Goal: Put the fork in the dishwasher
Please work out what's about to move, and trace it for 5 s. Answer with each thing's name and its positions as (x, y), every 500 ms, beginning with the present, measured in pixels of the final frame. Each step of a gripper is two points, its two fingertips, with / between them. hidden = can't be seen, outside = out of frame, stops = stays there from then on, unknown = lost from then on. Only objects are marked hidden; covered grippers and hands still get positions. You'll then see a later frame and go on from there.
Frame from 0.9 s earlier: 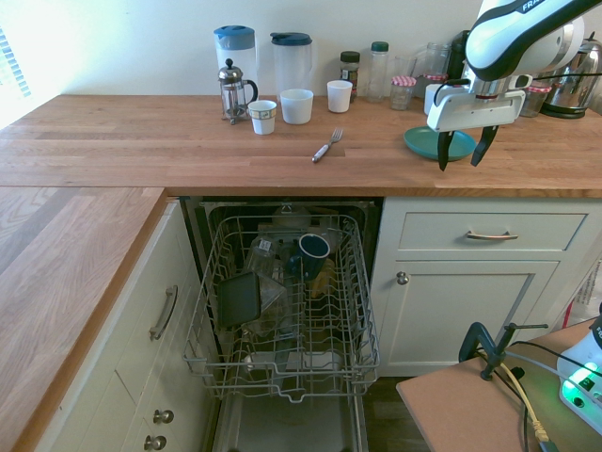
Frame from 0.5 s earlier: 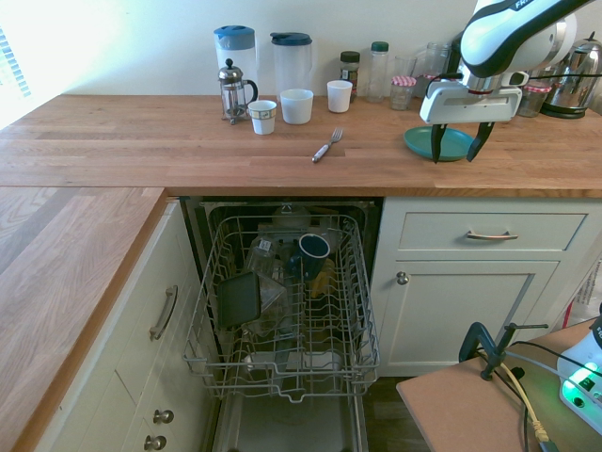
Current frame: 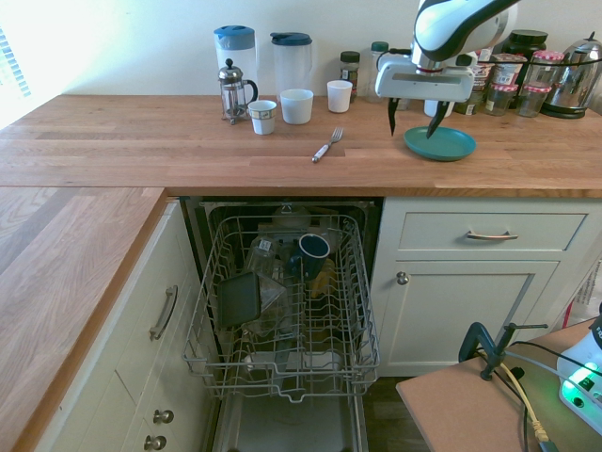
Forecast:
fork with white handle: (327, 145) (327, 145) (327, 145) (327, 145) (327, 145) (327, 145) (327, 145) (326, 145) (331, 135) (332, 128) (330, 163)
robot gripper: (392, 136)/(427, 138) (368, 122)/(402, 129) (332, 129)/(364, 136) (317, 136)/(346, 143) (315, 143)/(343, 149) (315, 145)/(338, 150) (317, 147)/(334, 150) (323, 146)/(330, 149) (328, 136)/(334, 138) (329, 129)/(335, 131) (327, 164)/(334, 167)

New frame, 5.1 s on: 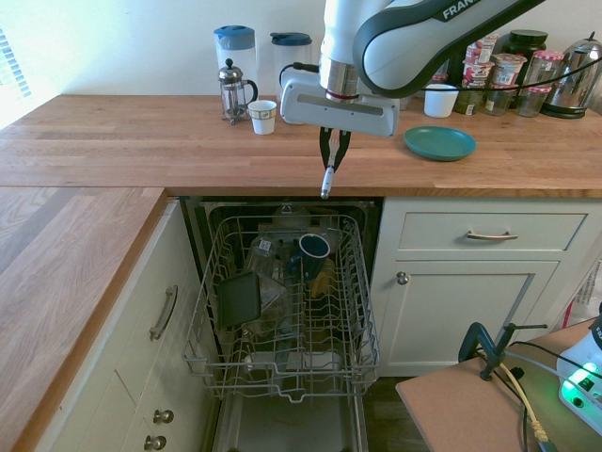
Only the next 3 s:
fork with white handle: (330, 168) (320, 197) (317, 243) (323, 285) (322, 300) (321, 319) (319, 337)
robot gripper: (326, 169)/(334, 172) (316, 196)/(326, 198) (312, 238)/(323, 240) (319, 281)/(329, 282) (317, 294)/(328, 295) (315, 306)/(329, 306) (313, 317)/(330, 317)

